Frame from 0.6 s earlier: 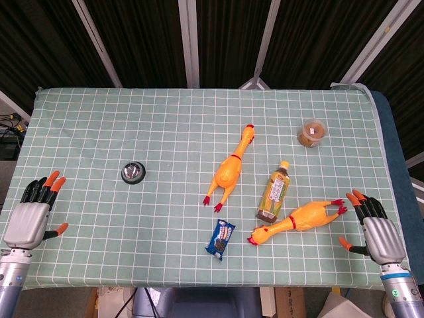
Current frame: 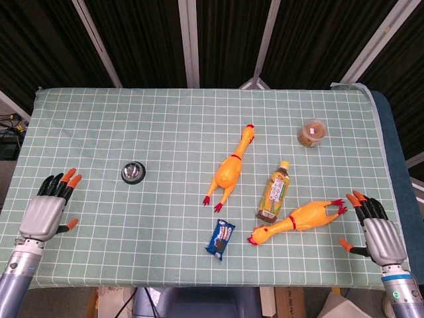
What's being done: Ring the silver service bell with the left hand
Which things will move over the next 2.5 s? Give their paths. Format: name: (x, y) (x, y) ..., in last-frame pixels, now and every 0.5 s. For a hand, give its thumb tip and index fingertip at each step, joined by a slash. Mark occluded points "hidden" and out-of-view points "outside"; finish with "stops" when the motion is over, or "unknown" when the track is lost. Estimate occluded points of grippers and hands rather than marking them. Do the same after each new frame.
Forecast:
left robot hand: (77, 220)/(80, 176) (110, 192)/(122, 164) (126, 189)/(136, 162) (123, 191)/(131, 163) (124, 183)/(132, 155) (114, 188)/(120, 150)

